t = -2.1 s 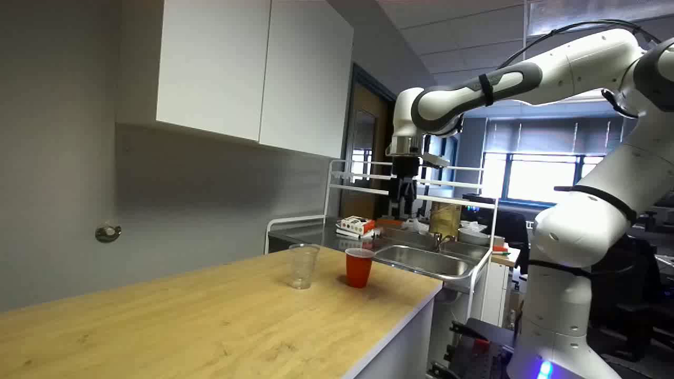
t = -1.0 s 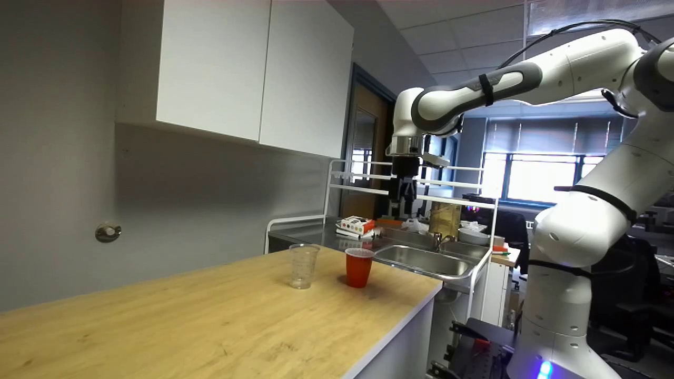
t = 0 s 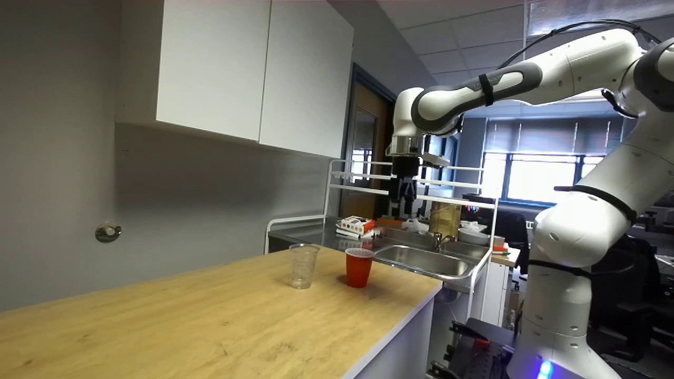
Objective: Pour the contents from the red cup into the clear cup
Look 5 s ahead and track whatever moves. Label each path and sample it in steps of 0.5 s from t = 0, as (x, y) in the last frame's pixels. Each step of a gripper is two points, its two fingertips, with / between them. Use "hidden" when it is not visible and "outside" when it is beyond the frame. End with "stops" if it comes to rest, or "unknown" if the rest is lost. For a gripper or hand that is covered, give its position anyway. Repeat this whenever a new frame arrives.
red plastic cup: (359, 267) (359, 267) (359, 267) (359, 267) (359, 267) (359, 267) (359, 267) (356, 262) (349, 251) (343, 240) (336, 230)
gripper: (407, 213)/(396, 216) (406, 214)/(395, 216) (395, 219)/(379, 221) (388, 229)/(370, 230) (384, 242)/(365, 243) (384, 254)/(364, 256) (381, 260)/(368, 261) (371, 257)/(370, 257) (361, 236)/(360, 236) (357, 215)/(355, 215) (349, 212)/(348, 212)

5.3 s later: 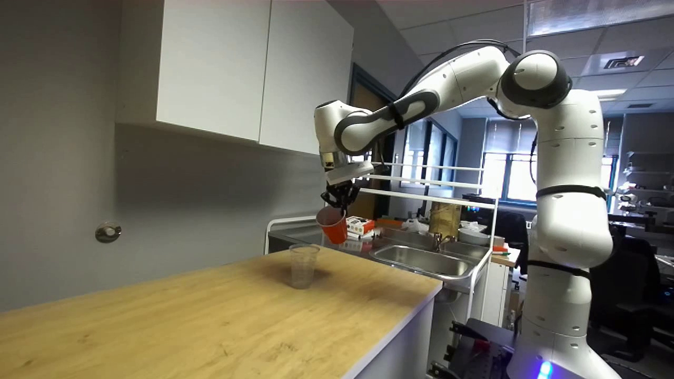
red plastic cup: (333, 224) (327, 223) (321, 222) (322, 224) (325, 225) (323, 223) (321, 220) (317, 217) (314, 213) (315, 206) (317, 201)
gripper: (345, 214)/(343, 214) (335, 216)/(334, 216) (330, 211)/(329, 212) (330, 213)/(329, 214) (331, 213)/(330, 214) (329, 208)/(328, 210) (326, 203)/(325, 204) (321, 207)/(320, 208) (318, 206)/(317, 207) (317, 198)/(316, 199) (318, 194)/(317, 195)

